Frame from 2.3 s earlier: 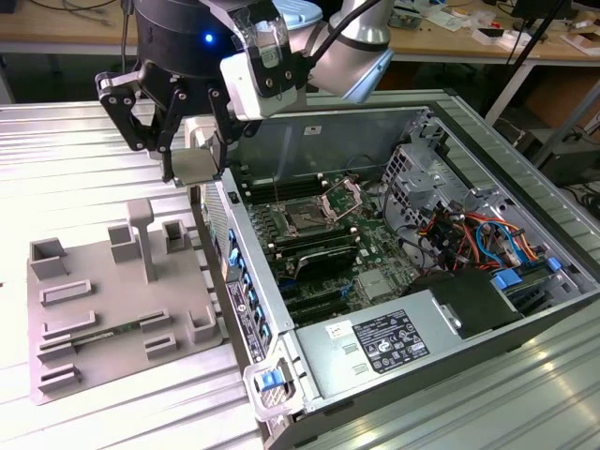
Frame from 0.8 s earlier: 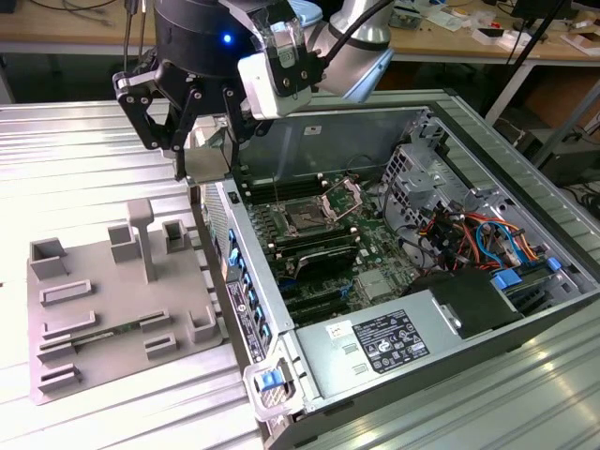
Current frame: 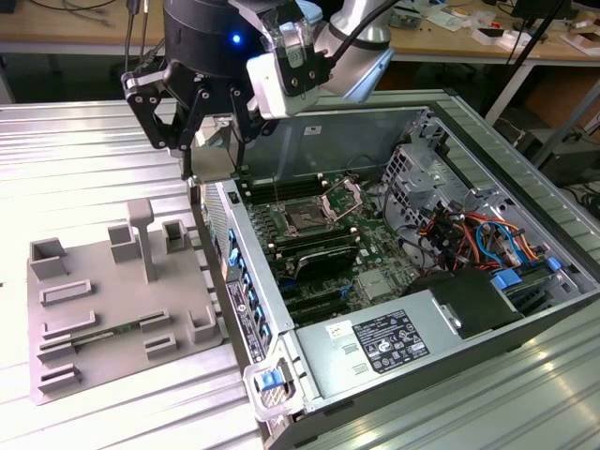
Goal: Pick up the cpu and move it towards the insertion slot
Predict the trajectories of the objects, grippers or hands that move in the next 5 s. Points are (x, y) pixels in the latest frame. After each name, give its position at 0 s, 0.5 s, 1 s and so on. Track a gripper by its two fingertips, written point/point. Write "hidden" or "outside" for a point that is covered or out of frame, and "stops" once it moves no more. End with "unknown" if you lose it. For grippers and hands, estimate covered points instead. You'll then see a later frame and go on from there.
square silver CPU: (213, 164) (217, 164) (221, 163) (225, 162) (229, 162) (232, 161) (235, 161) (239, 161) (242, 161) (245, 160) (248, 160)
gripper: (233, 163)/(190, 170) (238, 163)/(195, 169) (242, 163)/(199, 169) (246, 162)/(204, 168) (248, 162)/(207, 168) (251, 162)/(210, 168) (255, 161)/(213, 167) (258, 161)/(216, 167) (261, 161)/(220, 167) (264, 160)/(223, 166) (267, 160)/(227, 166)

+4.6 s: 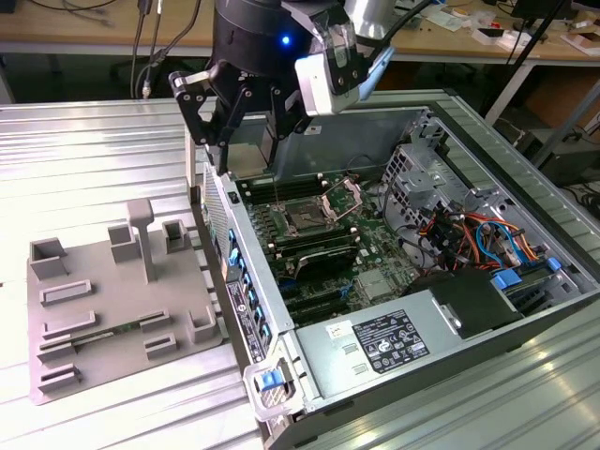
square silver CPU: (246, 160) (249, 160) (252, 160) (255, 160) (258, 159) (262, 159) (265, 159) (271, 158) (279, 157) (285, 156) (289, 156)
gripper: (265, 160)/(224, 166) (268, 160)/(228, 166) (271, 159)/(231, 165) (274, 159)/(234, 165) (276, 159)/(237, 165) (279, 159)/(240, 164) (282, 158)/(243, 164) (292, 157)/(254, 163) (299, 156)/(262, 162) (302, 156)/(265, 162) (305, 156)/(268, 161)

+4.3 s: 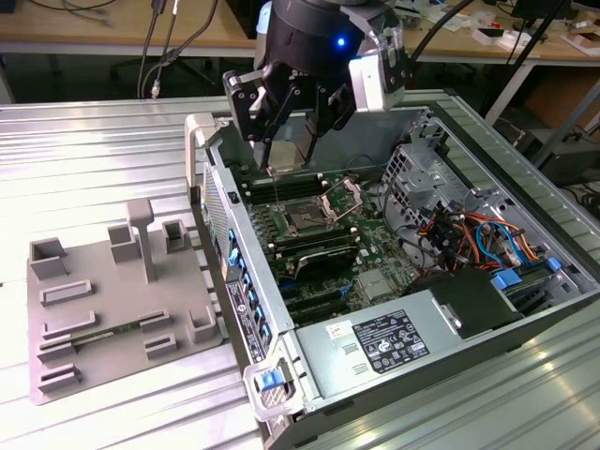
square silver CPU: (284, 157) (287, 156) (291, 156) (294, 156) (298, 156) (301, 155) (305, 155) (308, 154) (312, 154) (315, 154) (318, 154)
gripper: (301, 156)/(264, 162) (303, 156)/(267, 162) (307, 156)/(270, 161) (310, 155)/(273, 161) (313, 155)/(277, 160) (317, 154)/(281, 160) (320, 154)/(284, 160) (322, 154)/(287, 159) (326, 154)/(291, 159) (330, 153)/(295, 159) (333, 153)/(298, 158)

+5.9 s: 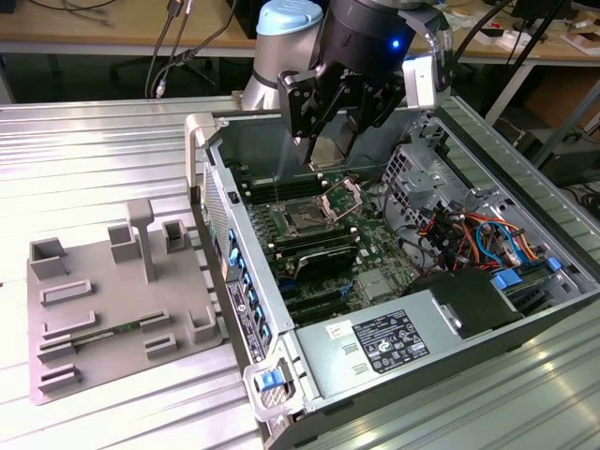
square silver CPU: (324, 153) (328, 153) (331, 152) (335, 152) (338, 152) (340, 152) (344, 151) (348, 151) (352, 151) (355, 150) (358, 150)
gripper: (339, 152)/(305, 157) (343, 152)/(309, 157) (346, 151)/(313, 157) (349, 151)/(316, 156) (351, 151)/(318, 156) (354, 151)/(322, 156) (358, 150)/(326, 155) (361, 150)/(329, 155) (364, 149)/(333, 154) (368, 149)/(336, 154) (371, 149)/(340, 154)

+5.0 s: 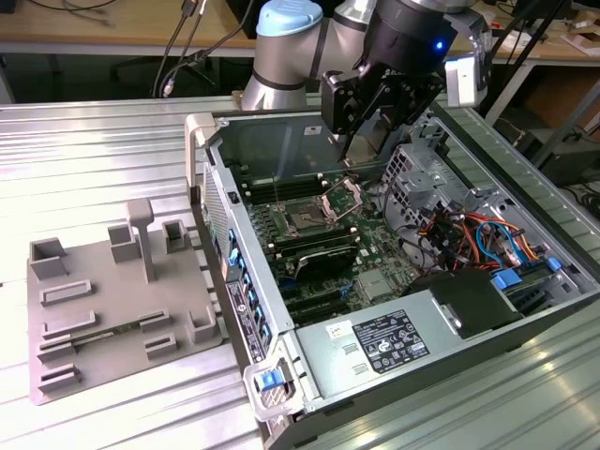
square silver CPU: (358, 150) (363, 150) (368, 149) (371, 148) (374, 148) (378, 148) (381, 147) (384, 147) (387, 147) (390, 147) (393, 147)
gripper: (371, 149)/(340, 154) (375, 148)/(345, 153) (380, 148)/(349, 153) (383, 147)/(353, 152) (385, 147)/(355, 152) (388, 147)/(358, 152) (391, 147)/(362, 151) (395, 146)/(366, 151) (398, 146)/(369, 150) (401, 145)/(372, 150) (404, 145)/(376, 150)

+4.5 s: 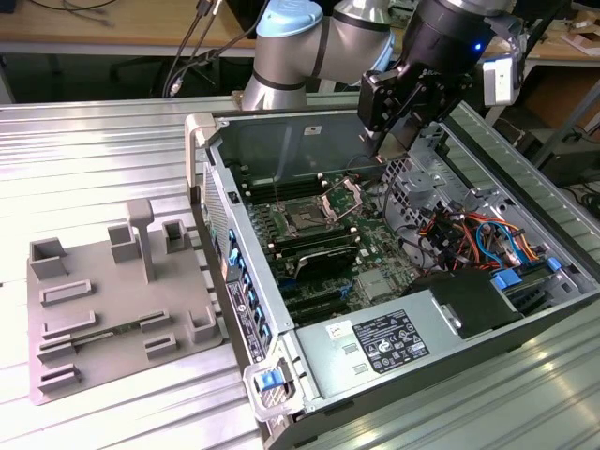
square silver CPU: (390, 147) (393, 147) (396, 147) (399, 146) (402, 146) (405, 145) (407, 145) (410, 145) (413, 145) (416, 145) (418, 144)
gripper: (401, 145)/(372, 150) (404, 145)/(376, 150) (407, 145)/(379, 149) (409, 145)/(381, 149) (412, 144)/(384, 149) (414, 144)/(387, 148) (417, 144)/(389, 148) (419, 144)/(392, 148) (422, 143)/(395, 148) (425, 143)/(398, 147) (427, 143)/(401, 147)

